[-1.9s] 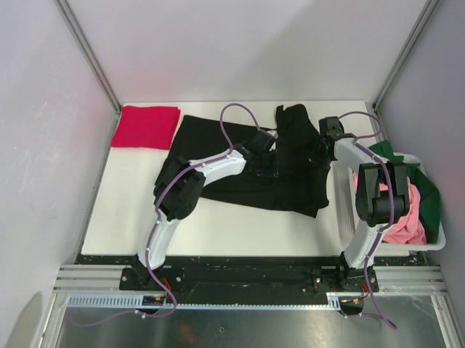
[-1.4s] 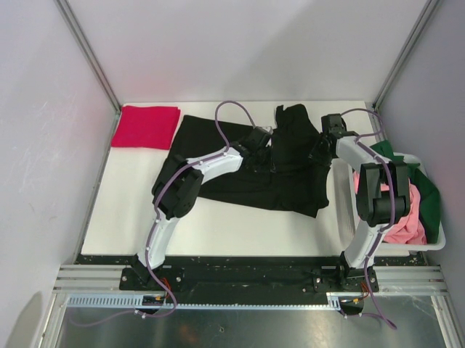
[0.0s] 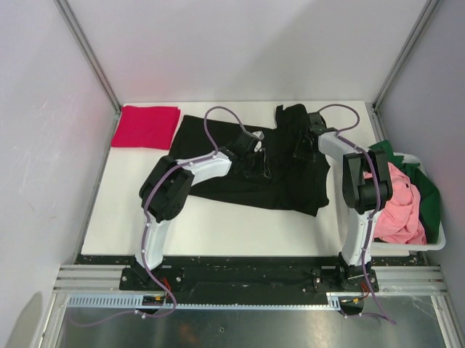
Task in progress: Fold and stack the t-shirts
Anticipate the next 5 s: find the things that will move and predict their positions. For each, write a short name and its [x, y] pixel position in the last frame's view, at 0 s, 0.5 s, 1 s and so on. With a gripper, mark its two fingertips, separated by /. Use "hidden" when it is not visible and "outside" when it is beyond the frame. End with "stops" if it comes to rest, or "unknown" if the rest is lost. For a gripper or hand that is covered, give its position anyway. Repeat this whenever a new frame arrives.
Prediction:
robot's left gripper: [264, 177]/[270, 176] [243, 170]/[249, 169] [232, 179]/[235, 178] [229, 179]/[232, 178] stops
robot's right gripper: [297, 159]/[301, 161] [310, 163]/[317, 166] [318, 198]/[325, 202] [311, 208]/[318, 211] [316, 204]/[316, 204] [317, 192]/[317, 192] [320, 186]/[330, 190] [324, 195]/[331, 199] [321, 198]/[327, 201] [325, 205]/[325, 205] [324, 216]/[324, 216]

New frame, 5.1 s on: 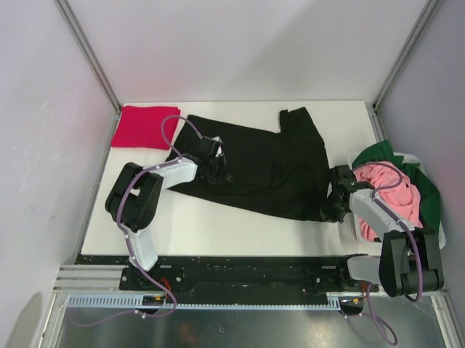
robot's left gripper: [228, 181]/[231, 180] [228, 181]/[231, 180] [228, 181]/[231, 181] [228, 181]/[231, 181] [227, 181]/[230, 180] [226, 181]/[232, 180] [204, 166]/[208, 164] [158, 181]/[162, 177] [153, 185]/[158, 180] [153, 184]/[160, 178] [153, 190]/[159, 184]
robot's right gripper: [324, 219]/[325, 219] [320, 213]/[324, 216] [319, 211]/[324, 215] [313, 211]/[320, 215] [323, 216]/[323, 216] [314, 213]/[323, 218] [304, 198]/[310, 201] [308, 207]/[314, 211] stops

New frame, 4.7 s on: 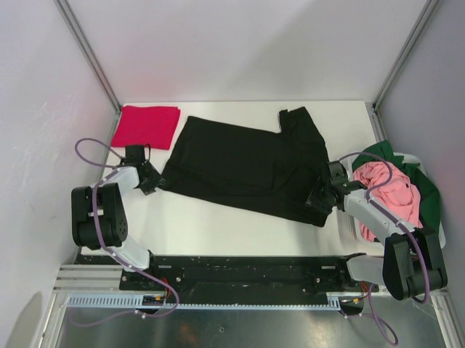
black t-shirt: [254, 170] [254, 170] [254, 170] [254, 170] [253, 170] [249, 178] [245, 186] stops
robot's left gripper: [155, 190]/[162, 184] [152, 189]/[158, 184] [156, 185]/[158, 184] [157, 185]/[158, 184] [157, 185]/[157, 185] [146, 194]/[146, 194] [137, 206]/[142, 202] [162, 136]/[174, 131] [178, 136]/[186, 132] [179, 131]/[186, 127] [175, 133]/[181, 130]
robot's right gripper: [308, 204]/[314, 207] [306, 207]/[313, 210] [310, 212]/[318, 217] [318, 221]/[327, 228] [322, 223]/[322, 223] [322, 232]/[322, 232] [313, 240]/[320, 246] [303, 182]/[316, 189] [301, 173]/[313, 179] stops

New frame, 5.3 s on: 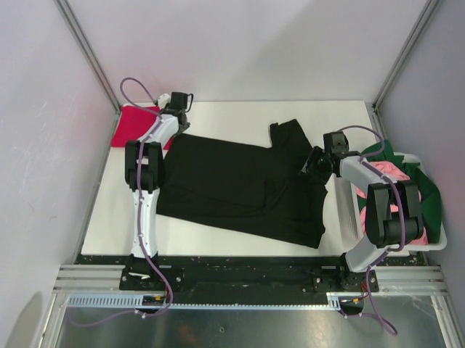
black t-shirt: [244, 187] [244, 187] [244, 187] [244, 187] [244, 187] [244, 186] [244, 186] [242, 188] [239, 195] stops
robot's left gripper: [176, 133]/[181, 130] [178, 134]/[179, 133] [178, 134]/[178, 134] [179, 133]/[179, 133] [180, 133]/[180, 133] [180, 133]/[180, 133] [178, 127]/[178, 127] [173, 130]/[173, 130] [165, 151]/[165, 151] [162, 154]/[162, 154] [157, 157]/[157, 157]
robot's right gripper: [301, 173]/[310, 179] [302, 174]/[311, 180] [303, 153]/[313, 159] [303, 134]/[313, 140] [300, 127]/[310, 133] [303, 133]/[303, 133] [308, 127]/[308, 127] [314, 134]/[314, 134] [306, 172]/[306, 172] [305, 184]/[305, 184] [306, 187]/[306, 187]

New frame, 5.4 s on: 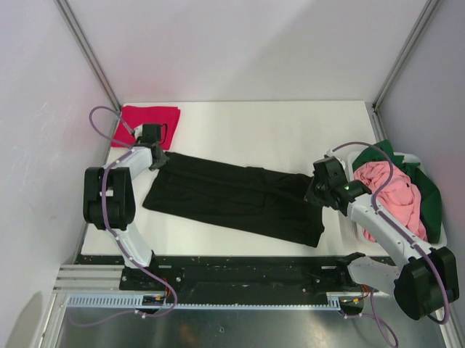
robot's left gripper: [158, 165]/[158, 165] [156, 158]/[156, 158] [153, 166]/[153, 166] [153, 172]/[157, 170] [156, 170]/[157, 169] [159, 176]/[160, 175] [177, 162]/[185, 158] [262, 172]/[269, 173] [284, 189]/[291, 192] stops
robot's right gripper: [306, 198]/[306, 198] [309, 189]/[309, 189] [305, 205]/[305, 205] [304, 209]/[304, 209] [302, 210]/[302, 210] [296, 220]/[297, 220] [292, 206]/[302, 209] [306, 210]/[315, 214] [309, 220]/[318, 225] [309, 217]/[317, 222] [308, 214]/[316, 219]

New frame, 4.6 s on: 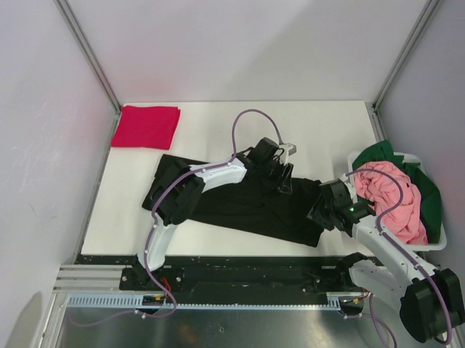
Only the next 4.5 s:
robot's left gripper: [284, 189]/[292, 192] [285, 190]/[291, 194] [289, 192]/[289, 192] [284, 190]/[284, 190] [274, 196]/[274, 196] [273, 195]/[273, 195] [274, 195]/[274, 195] [278, 189]/[285, 192] stops
robot's right gripper: [309, 216]/[317, 221] [308, 213]/[316, 218] [310, 214]/[312, 215] [310, 215]/[311, 215] [305, 215]/[313, 219] [304, 210]/[313, 214] [308, 211]/[309, 211] [313, 212]/[313, 212] [307, 208]/[314, 212] [307, 211]/[308, 211]

